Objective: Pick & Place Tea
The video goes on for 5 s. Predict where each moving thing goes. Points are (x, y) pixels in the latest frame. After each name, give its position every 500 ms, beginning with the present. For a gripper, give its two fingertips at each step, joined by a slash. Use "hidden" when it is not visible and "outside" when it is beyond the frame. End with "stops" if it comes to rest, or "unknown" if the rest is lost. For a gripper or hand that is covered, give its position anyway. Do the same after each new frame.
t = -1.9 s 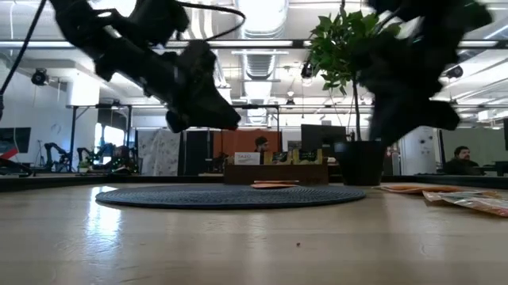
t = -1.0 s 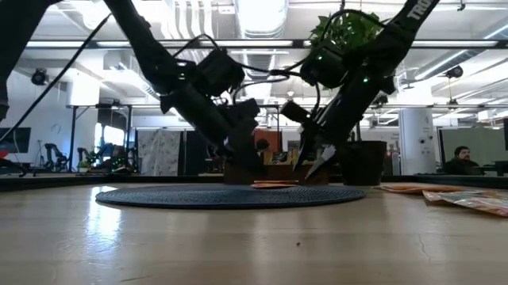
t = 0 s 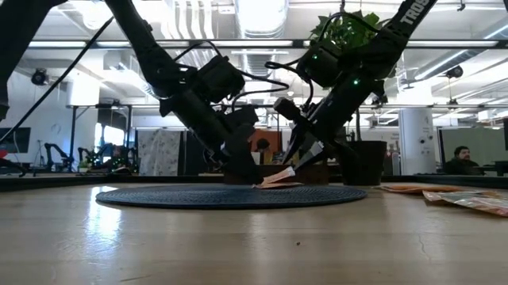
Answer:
white and orange tea packet: (279, 176) (271, 180) (267, 182) (275, 181) (282, 181) (287, 184) (290, 184) (292, 183) (291, 184) (291, 185) (287, 181)
white and orange tea packet: (279, 185) (279, 186) (279, 186) (284, 186) (288, 186) (292, 187) stops
round dark woven placemat: (231, 196) (231, 196) (231, 196) (236, 196) (244, 196) (250, 196) (251, 196) (254, 196) stops
robot's left gripper: (258, 181)/(262, 180) (266, 173)/(270, 171) (263, 164)/(267, 162) (244, 182)/(247, 181) (255, 190)/(260, 188) (260, 192)/(264, 190) stops
robot's right gripper: (283, 164)/(292, 171) (283, 165)/(288, 169) (281, 164)/(285, 167) (282, 166)/(291, 173) (288, 171)/(301, 179) (287, 175)/(299, 183) (298, 179)/(311, 186) (290, 171)/(301, 177) (290, 176)/(300, 182) (296, 179)/(307, 185) (293, 184)/(302, 189)

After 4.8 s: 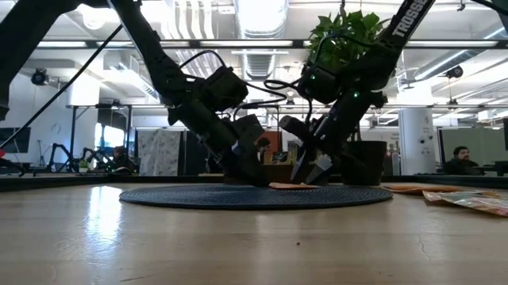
white and orange tea packet: (291, 185) (281, 176) (270, 158) (259, 135) (250, 121) (243, 112) (243, 112) (241, 110) (239, 109) stops
robot's left gripper: (260, 192)/(265, 190) (260, 192)/(265, 190) (258, 177)/(263, 175) (236, 149)/(241, 146) (228, 107)/(234, 105) (234, 104)/(242, 104) (240, 107)/(248, 107) (234, 111)/(242, 112) (233, 112)/(242, 113) (234, 113)/(240, 114) (236, 113)/(236, 113)
robot's right gripper: (293, 185)/(303, 190) (287, 176)/(289, 177) (274, 151)/(274, 151) (267, 122)/(267, 122) (255, 105)/(255, 105) (250, 98)/(250, 98) (249, 96)/(249, 96) (247, 94)/(247, 94) (244, 92)/(244, 92) stops

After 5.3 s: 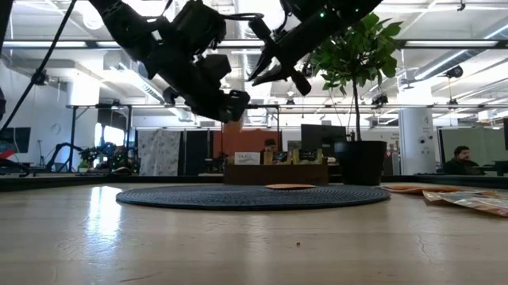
white and orange tea packet: (235, 113) (244, 135) (243, 127) (245, 142) (246, 154) (243, 156) (236, 159) (228, 162) (226, 166) stops
wooden tea organizer box: (276, 173) (276, 173) (276, 173) (276, 173) (276, 173) (273, 173) (268, 173) (261, 173) stops
robot's left gripper: (227, 119)/(227, 119) (235, 137)/(235, 137) (233, 131)/(233, 131) (238, 146)/(238, 146) (236, 158)/(236, 158) (231, 165)/(231, 165) (229, 164)/(229, 164) (220, 158)/(221, 157) (210, 140)/(213, 140) (249, 124)/(248, 121) (272, 170)/(272, 169)
robot's right gripper: (247, 82)/(250, 85) (256, 50)/(263, 58) (258, 50)/(264, 57) (257, 49)/(263, 56) (258, 50)/(264, 57) (260, 51)/(266, 58) (260, 54)/(266, 61) (261, 55)/(266, 61) (261, 55)/(267, 61) (272, 75)/(278, 81) (312, 102)/(319, 109)

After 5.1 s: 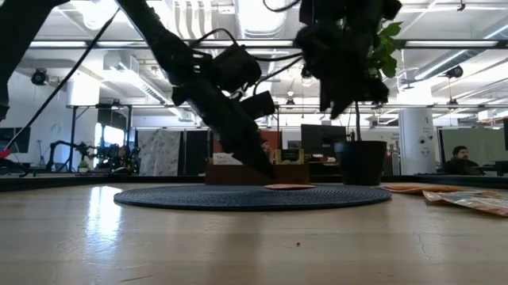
white and orange tea packet: (291, 187) (294, 185) (297, 185) (295, 182) (290, 177) (294, 181) (295, 178) (281, 176) (275, 165) (252, 129) (250, 111)
robot's left gripper: (275, 174)/(275, 174) (274, 187)/(275, 188) (274, 192)/(276, 192) (276, 193)/(278, 192) (270, 201)/(272, 201) (269, 202)/(271, 202) (269, 202)/(271, 201) (270, 172)/(273, 171) (260, 157)/(263, 156) (251, 127)/(256, 127) (242, 102)/(249, 103)
robot's right gripper: (322, 111)/(330, 117) (322, 152)/(331, 157) (326, 174)/(336, 179) (314, 186)/(323, 192) (306, 171)/(315, 178) (305, 171)/(316, 178) (288, 162)/(299, 174) (304, 177)/(304, 177) (288, 155)/(288, 155) (260, 117)/(260, 117) (247, 92)/(247, 92)

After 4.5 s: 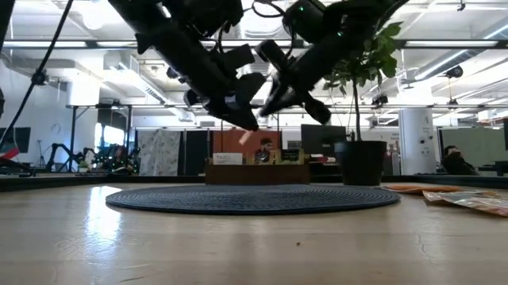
white and orange tea packet: (252, 129) (250, 111) (247, 93) (253, 95) (252, 95) (250, 94) (249, 93) (242, 91) (228, 90) (215, 88) (214, 85)
robot's left gripper: (251, 127)/(256, 127) (242, 102)/(249, 103) (232, 97)/(245, 98) (228, 99)/(242, 100) (235, 104)/(248, 105) (239, 104)/(244, 104) (246, 103)/(246, 103) (236, 109)/(237, 109) (221, 102)/(221, 102) (207, 100)/(207, 100) (206, 98)/(206, 98)
robot's right gripper: (260, 117)/(260, 117) (247, 92)/(247, 92) (246, 90)/(246, 90) (245, 88)/(245, 88) (243, 83)/(243, 83) (243, 82)/(243, 82) (241, 79)/(241, 79) (247, 60)/(248, 63) (258, 58)/(259, 66) (235, 63)/(238, 72) (223, 73)/(225, 81)

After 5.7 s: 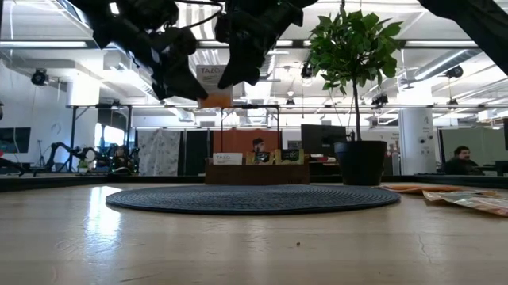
white and orange tea packet: (214, 86) (216, 89) (218, 92) (218, 97) (216, 114) (228, 141) (220, 155) (218, 161) (215, 166) stops
wooden tea organizer box: (258, 173) (258, 173) (258, 173) (258, 173) (258, 173) (258, 173) (252, 173) (249, 173) (244, 173) stops
robot's left gripper: (205, 99)/(205, 97) (200, 76)/(200, 71) (212, 81)/(212, 78) (208, 84)/(208, 84) (208, 103)/(208, 103) (225, 128)/(225, 128) (220, 140)/(220, 140) (216, 149)/(216, 149) (207, 156)/(207, 157) (207, 130)/(209, 132) (236, 104)/(235, 101)
robot's right gripper: (220, 87)/(220, 87) (223, 92)/(223, 92) (224, 93)/(224, 93) (225, 94)/(225, 95) (239, 82)/(242, 85) (256, 56)/(260, 61) (259, 58)/(263, 63) (262, 66)/(266, 71) (260, 67)/(264, 71) (261, 67)/(264, 71) (313, 99)/(315, 103)

